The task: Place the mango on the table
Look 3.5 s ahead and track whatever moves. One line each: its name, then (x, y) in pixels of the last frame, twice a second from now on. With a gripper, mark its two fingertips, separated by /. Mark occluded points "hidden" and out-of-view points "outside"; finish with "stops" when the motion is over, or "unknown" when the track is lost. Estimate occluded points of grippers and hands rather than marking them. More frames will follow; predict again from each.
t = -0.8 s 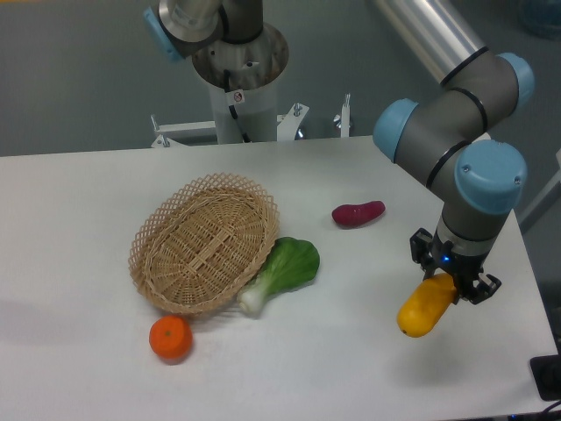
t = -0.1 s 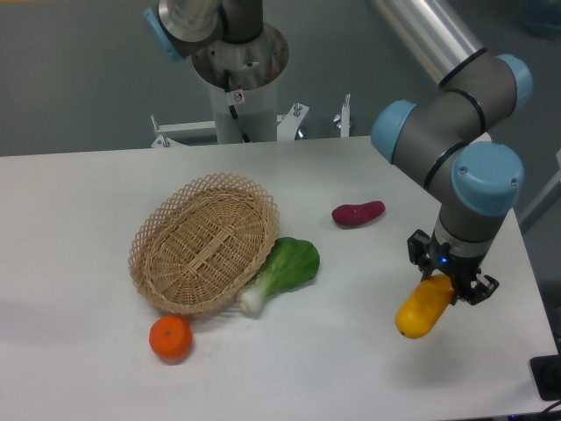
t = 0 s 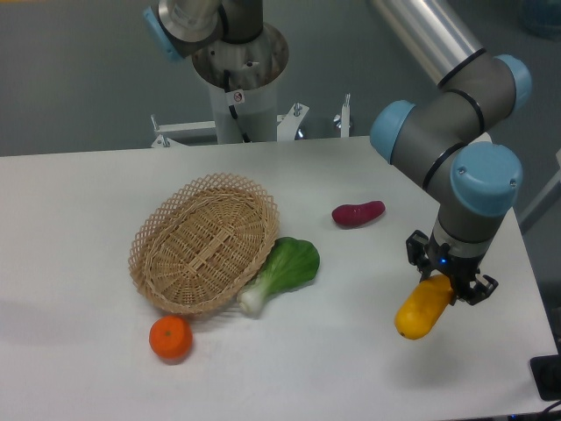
yellow mango: (424, 306) (380, 315) (318, 339) (302, 347) (285, 355) (276, 360) stops
gripper: (450, 298)/(429, 282) (413, 302)/(393, 287) (344, 329)/(326, 314) (309, 355)/(291, 338) (300, 362)/(267, 328) (305, 366)/(270, 331) (370, 367)/(326, 335) (423, 341)/(376, 308)

